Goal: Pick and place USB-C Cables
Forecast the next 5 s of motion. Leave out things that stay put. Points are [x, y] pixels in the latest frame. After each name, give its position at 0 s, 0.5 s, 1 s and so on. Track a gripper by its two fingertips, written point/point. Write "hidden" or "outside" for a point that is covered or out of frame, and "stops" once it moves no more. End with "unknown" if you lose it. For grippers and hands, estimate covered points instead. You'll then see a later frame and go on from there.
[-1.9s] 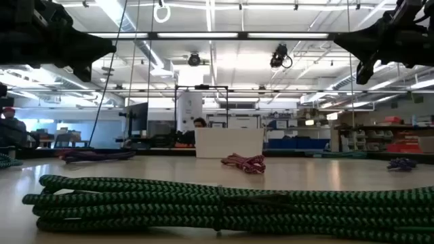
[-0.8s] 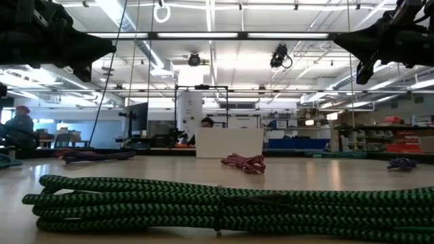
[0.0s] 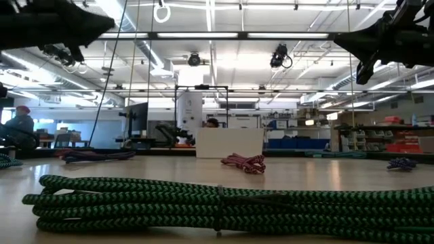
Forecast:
purple braided cable bundle: [99, 157] [99, 157] [101, 157] [104, 157] [149, 120] [239, 70] [235, 123] hidden hidden hidden hidden
robot's left gripper: [118, 27]/[118, 24] [128, 87]/[130, 86] [103, 137]/[120, 133] [104, 163]/[114, 163] [158, 118]/[159, 118] [240, 76]/[240, 76] [232, 127]/[232, 128] [228, 135]/[228, 136] [226, 145]/[226, 146] [224, 113]/[225, 116] [234, 61]/[236, 59]
robot's right gripper: [334, 39]/[333, 40] [334, 39]/[333, 40] [335, 38]/[335, 38] [340, 31]/[340, 32] stops

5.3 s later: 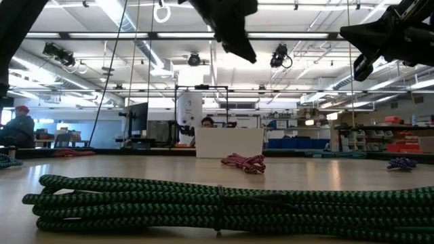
pink braided cable bundle: [244, 163] [244, 163] [244, 163] [245, 137] [245, 105] [245, 73] [240, 91] [235, 110] [231, 125] hidden hidden
robot's left gripper: [255, 61]/[255, 58] [228, 127]/[218, 128] [259, 139]/[238, 148] [249, 162]/[232, 169] [233, 168]/[230, 169] [235, 75]/[235, 75] [227, 77]/[227, 77] [226, 121]/[226, 120] [222, 133]/[222, 132] [222, 96]/[222, 93] [213, 73]/[212, 70]

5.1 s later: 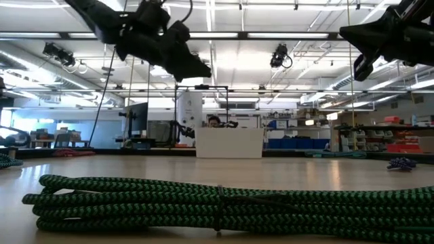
dark blue braided cable bundle: [402, 164] [402, 164] [402, 164] [402, 164] [402, 164] [403, 164] [404, 165] [319, 142] [244, 60] [234, 56] [228, 51]
robot's left gripper: [211, 75]/[210, 71] [208, 81]/[207, 78] [207, 82]/[207, 79] [207, 82]/[207, 79] [206, 84]/[205, 81] [205, 86]/[204, 83] [204, 87]/[204, 84] [205, 86]/[204, 83] [224, 60]/[223, 56] [234, 66]/[229, 56] [239, 60]/[238, 56]
robot's right gripper: [339, 31]/[339, 32] outside [343, 54]/[343, 54] [343, 73]/[342, 74] [369, 109]/[359, 117] [417, 154]/[386, 153] [422, 175]/[409, 174] [295, 132]/[294, 132] [244, 45]/[244, 45] [231, 35]/[231, 36] [231, 36]/[231, 36]

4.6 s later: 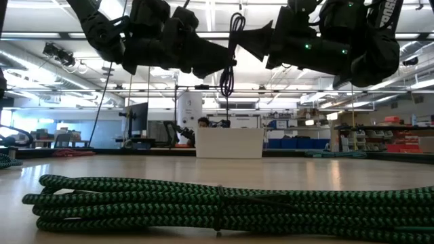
dark blue braided cable bundle: [232, 55] [227, 51] [223, 46] [240, 67] [238, 122] [234, 132] hidden hidden hidden hidden hidden
robot's left gripper: [235, 60]/[231, 51] [239, 58]/[238, 56] [225, 58]/[225, 59] [246, 80]/[246, 80] [237, 130]/[237, 130] [231, 141]/[231, 141] [230, 140]/[230, 139] [225, 91]/[226, 85] [250, 59]/[248, 54] [210, 48]/[210, 47] [162, 67]/[162, 66]
robot's right gripper: [231, 35]/[231, 35] [231, 35]/[231, 36] [240, 51]/[241, 57] [264, 83]/[263, 90] [266, 78]/[264, 85] [266, 77]/[264, 84] [266, 77]/[264, 84] [266, 84]/[265, 90] [287, 98]/[284, 104] [300, 90]/[294, 98] [284, 132]/[275, 139]

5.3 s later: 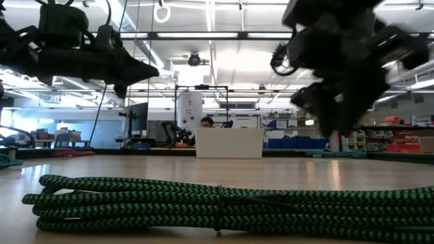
grey braided cable bundle: hidden hidden hidden hidden [427, 163] [315, 94] [223, 38] [218, 37] [213, 38] [225, 77] [227, 107]
robot's left gripper: [159, 72]/[159, 71] [158, 64]/[158, 64] [159, 63]/[158, 62] [159, 63]/[159, 62] [158, 60]/[158, 59] [166, 40]/[165, 38] [206, 58]/[202, 48] [226, 59]/[226, 55] [218, 58]/[219, 58] [214, 90]/[214, 90] [224, 131]/[223, 131]
robot's right gripper: [345, 133]/[328, 140] outside outside outside outside [262, 75]/[262, 75] [213, 35]/[214, 36] [213, 32]/[213, 33] [236, 24]/[236, 32] [268, 57]/[265, 67] [285, 62]/[282, 72]

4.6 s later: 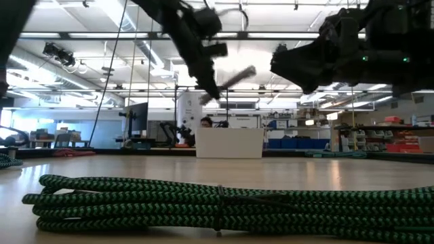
grey braided cable bundle: [227, 85] [227, 112] [227, 128] hidden hidden hidden hidden hidden hidden hidden hidden
teal cable bundle: [336, 155] [336, 155] [336, 155] [336, 155] [336, 155] [336, 155] [336, 155] [336, 155] [336, 155] [321, 148] [302, 140]
robot's left gripper: [219, 99]/[219, 99] [220, 136]/[220, 136] [219, 140]/[218, 141] [220, 131]/[218, 133] [214, 94]/[214, 91] [211, 67]/[211, 66] [202, 68]/[201, 67] [169, 84]/[168, 83] [167, 85]/[166, 84] stops
robot's right gripper: [272, 59]/[269, 69] [285, 61]/[282, 71] [284, 59]/[281, 70] [285, 68]/[282, 78] [307, 72]/[295, 87] [347, 126]/[344, 129] [347, 117]/[350, 117] [331, 138]/[339, 137] [330, 156]/[335, 152] [332, 159]/[333, 159] [297, 139]/[298, 139]

